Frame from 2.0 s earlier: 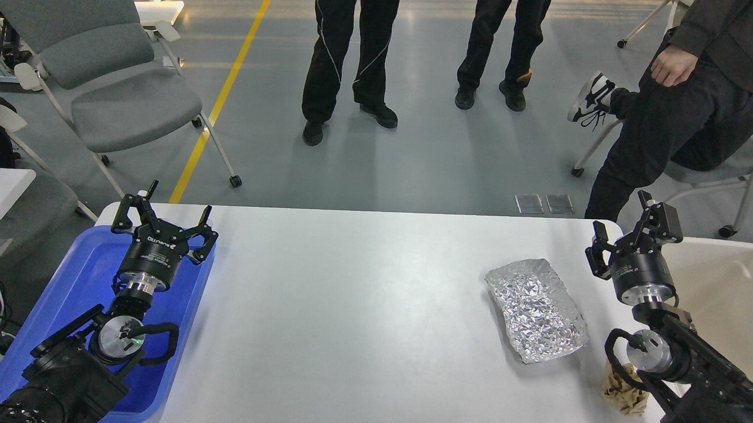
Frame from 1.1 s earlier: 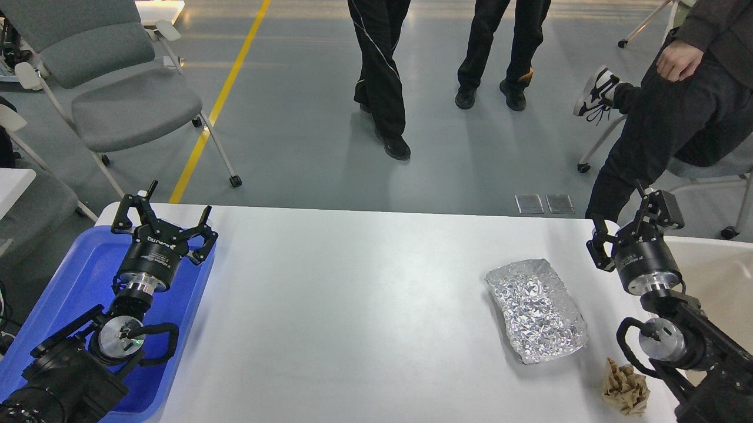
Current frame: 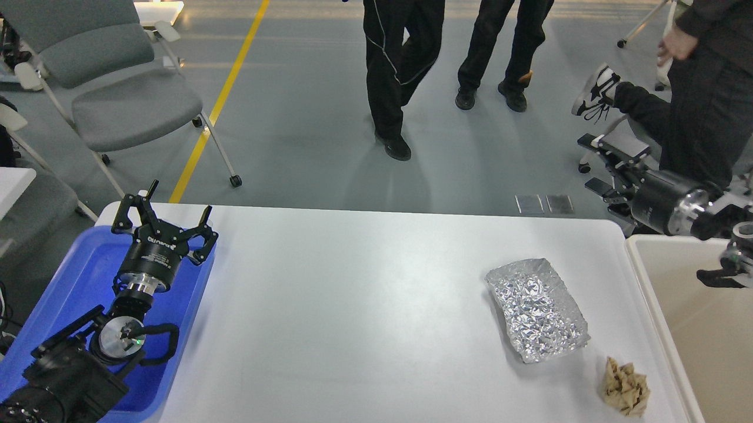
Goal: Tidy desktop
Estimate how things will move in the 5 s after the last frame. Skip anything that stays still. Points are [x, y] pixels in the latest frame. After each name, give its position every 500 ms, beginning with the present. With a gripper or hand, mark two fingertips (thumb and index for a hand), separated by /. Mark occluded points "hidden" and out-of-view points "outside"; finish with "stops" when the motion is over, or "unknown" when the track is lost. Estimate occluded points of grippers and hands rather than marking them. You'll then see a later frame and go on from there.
crinkled aluminium foil tray: [537, 310] [537, 310] [537, 310] [537, 310] [537, 310] [539, 306] [533, 295] [532, 279] [549, 231] [559, 193] [607, 191]
seated person's hand: [660, 49]/[659, 63] outside outside [733, 100]/[738, 109] outside outside outside outside outside outside outside
robot's right gripper: [584, 130]/[590, 170] [535, 219]/[569, 226] [537, 276]/[574, 264] [553, 299]/[589, 285] [552, 300]/[561, 296] [555, 300]/[555, 300] [551, 286]/[551, 286] [551, 263]/[551, 263] [572, 219]/[572, 219] [575, 181]/[575, 181] [639, 188]/[639, 188]

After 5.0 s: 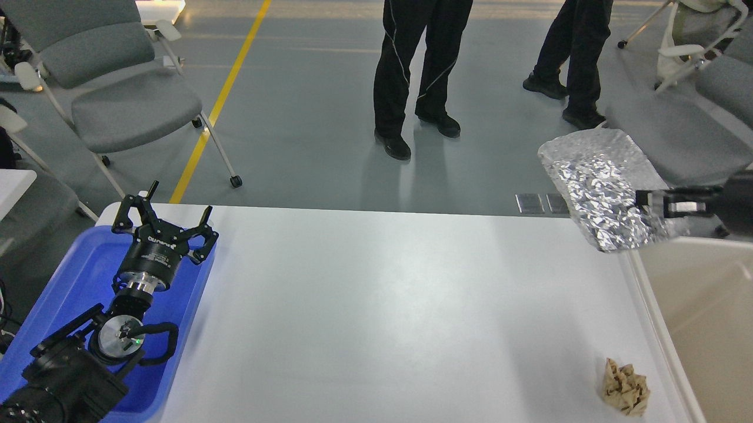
crinkled aluminium foil tray: [605, 190] [737, 209] [749, 245] [749, 283] [749, 321] [747, 329] hidden hidden hidden hidden hidden
robot's right gripper: [637, 187]/[637, 187] outside outside outside outside outside outside outside outside outside [707, 166]/[672, 202]

